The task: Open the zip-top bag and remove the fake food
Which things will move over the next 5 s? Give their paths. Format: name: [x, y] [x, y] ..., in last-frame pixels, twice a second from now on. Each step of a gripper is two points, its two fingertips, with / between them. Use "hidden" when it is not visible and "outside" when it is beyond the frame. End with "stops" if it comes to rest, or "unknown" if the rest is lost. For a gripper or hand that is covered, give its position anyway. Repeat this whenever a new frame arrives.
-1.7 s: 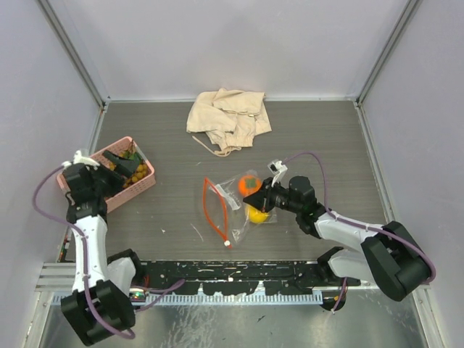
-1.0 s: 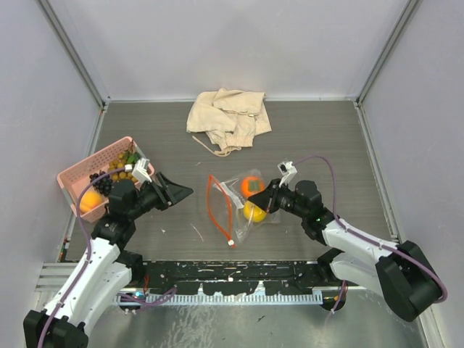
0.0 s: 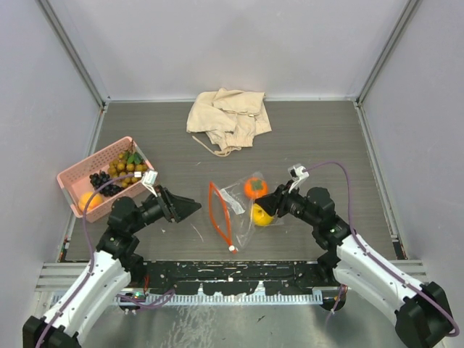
orange persimmon with green top: [255, 188] [255, 188] [255, 188] [255, 188] [255, 188] [255, 190] [255, 192] [255, 192] [253, 193] [244, 195] [237, 197]
robot's left gripper: [195, 201]/[200, 203] [194, 208]/[201, 210] [194, 210]/[201, 210] [209, 211]/[212, 210] [215, 213]/[221, 212] [219, 215]/[229, 215] [223, 214]/[236, 213] [224, 210]/[237, 209] [226, 209]/[238, 208] [223, 208]/[238, 206] [222, 205]/[237, 203]
robot's right gripper: [256, 199]/[262, 197] [264, 200]/[271, 198] [262, 195]/[269, 193] [263, 182]/[269, 182] [260, 178]/[263, 178] [259, 182]/[260, 182] [257, 187]/[257, 187] [265, 176]/[269, 176] [264, 185]/[267, 188] [256, 190]/[257, 190] [249, 195]/[250, 195]

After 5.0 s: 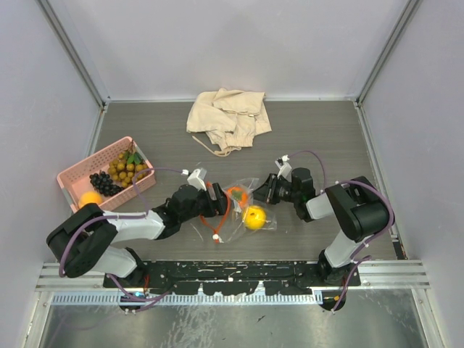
orange persimmon with green top: [236, 197] [231, 201] [226, 210] [225, 216] [225, 219] [224, 220] [221, 219] [217, 216] [213, 214] [211, 214] [209, 214]
round yellow fruit: [254, 217] [251, 217] [248, 220] [248, 222] stops
robot's left gripper: [222, 205]/[237, 203] [219, 206]/[237, 203] [219, 209]/[237, 207] [219, 209]/[237, 208] [214, 210]/[234, 210] [213, 217]/[235, 220] [211, 216]/[233, 220] [208, 215]/[227, 217] [204, 216]/[223, 218] [201, 217]/[220, 219] [200, 217]/[219, 219]
robot's right gripper: [249, 195]/[250, 195] [243, 199]/[244, 199] [237, 203]/[238, 203] [234, 205]/[235, 205] [234, 205]/[235, 204] [234, 205]/[235, 204] [234, 205]/[235, 204] [243, 198]/[244, 198] [244, 195]/[246, 192] [234, 200]/[243, 193] [237, 208]/[244, 204]

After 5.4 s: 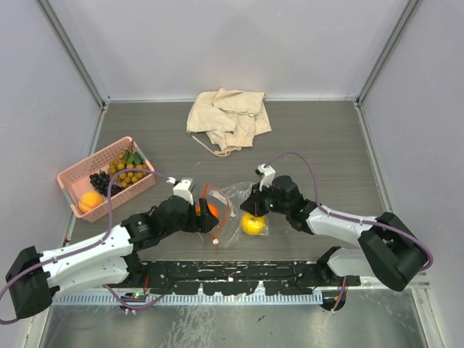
orange persimmon with green top: [207, 214] [202, 213] [197, 212] [191, 209] [186, 203] [175, 193] [156, 179] [131, 176] [111, 184] [105, 189] [107, 188]
robot's left gripper: [198, 218]/[216, 220] [194, 218]/[212, 220] [189, 217]/[207, 219] [183, 214]/[202, 216] [176, 207]/[197, 211] [165, 196]/[187, 200] [146, 187]/[168, 185] [122, 182]/[140, 170] [102, 196]/[114, 177] [95, 199]/[106, 179] [92, 190]/[105, 166]

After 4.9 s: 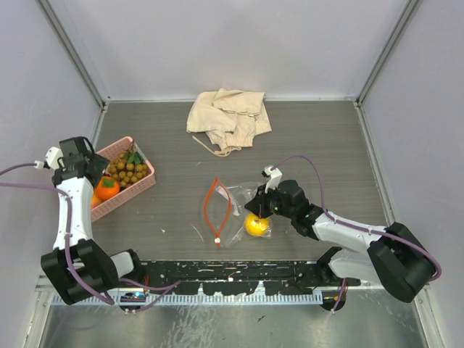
round yellow fruit: [257, 224] [255, 221] [252, 214] [254, 213] [258, 216] [260, 216] [260, 215] [260, 215] [260, 215] [259, 215] [248, 217]
robot's left gripper: [89, 192]/[102, 168] [141, 174]/[154, 162] [167, 194]/[176, 190] [179, 208]/[187, 203] [195, 221]/[206, 219] [198, 221]/[208, 219] [208, 218]/[215, 217] [224, 218]/[231, 218] [232, 220]/[241, 220] [237, 219]/[249, 219] [240, 218]/[255, 219]
robot's right gripper: [246, 206]/[246, 206] [244, 204]/[245, 204] [243, 196]/[243, 196] [246, 198]/[246, 198] [247, 201]/[249, 200] [249, 200]/[260, 193] [267, 208]/[272, 207] [268, 213]/[279, 213] [274, 211]/[278, 211] [273, 214]/[274, 214] [265, 214]/[266, 214]

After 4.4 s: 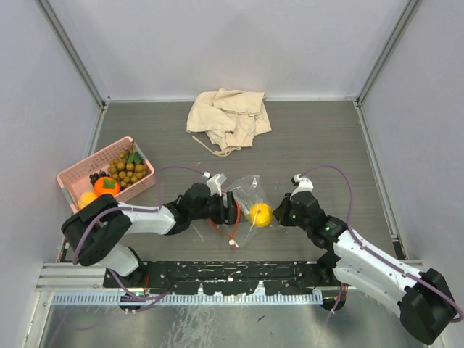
clear zip-top bag with orange zipper: [243, 212] [241, 212] [240, 212] [238, 214] [235, 216] [234, 217] [234, 217] [233, 215] [231, 212] stops
round yellow fruit: [260, 215] [249, 217] [239, 219] [235, 221] [233, 222] [233, 223] [232, 224] [232, 226] [227, 222] [225, 223] [223, 219]
robot's left gripper: [237, 218]/[248, 218] [240, 218]/[254, 219] [239, 220]/[255, 223] [234, 220]/[249, 223] [232, 219]/[247, 223] [233, 221]/[247, 225] [233, 221]/[247, 226] [229, 225]/[244, 230] [225, 218]/[238, 222] [222, 221]/[235, 222] [217, 222]/[235, 224]
robot's right gripper: [274, 213]/[275, 213] [267, 213]/[268, 213] [255, 213]/[256, 213] [253, 213]/[256, 212] [250, 215]/[263, 208] [251, 222]/[254, 221] [253, 221]/[253, 221] [258, 220]/[259, 220] stops

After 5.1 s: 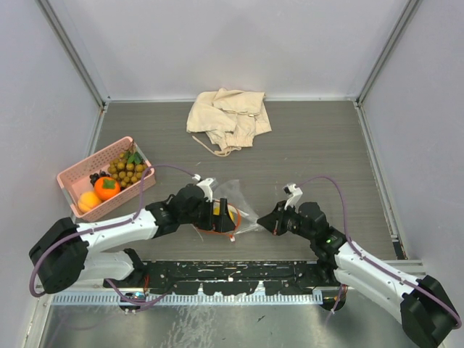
clear zip-top bag with orange zipper: [228, 212] [228, 211] [229, 209] [229, 207] [231, 205] [236, 203] [237, 203] [237, 203] [240, 200] [245, 199] [252, 201]
round yellow fruit: [223, 217] [218, 216] [215, 215] [216, 212] [219, 209] [221, 210] [222, 215] [224, 218] [225, 217] [220, 211] [203, 198]
robot's left gripper: [215, 223]/[234, 226] [214, 223]/[231, 226] [211, 220]/[226, 221] [218, 220]/[231, 217] [223, 217]/[235, 214] [222, 211]/[234, 222] [224, 212]/[232, 231] [228, 213]/[233, 235] [228, 208]/[233, 232] [222, 200]/[231, 224] [203, 195]/[219, 210]
robot's right gripper: [259, 220]/[259, 220] [258, 220]/[259, 220] [259, 218]/[259, 218] [253, 231]/[258, 228] [243, 234]/[254, 216] [244, 191]/[264, 180] [241, 194]/[259, 190] [243, 190]/[243, 190] [249, 189]/[249, 189] [254, 189]/[255, 189] [263, 190]/[263, 190]

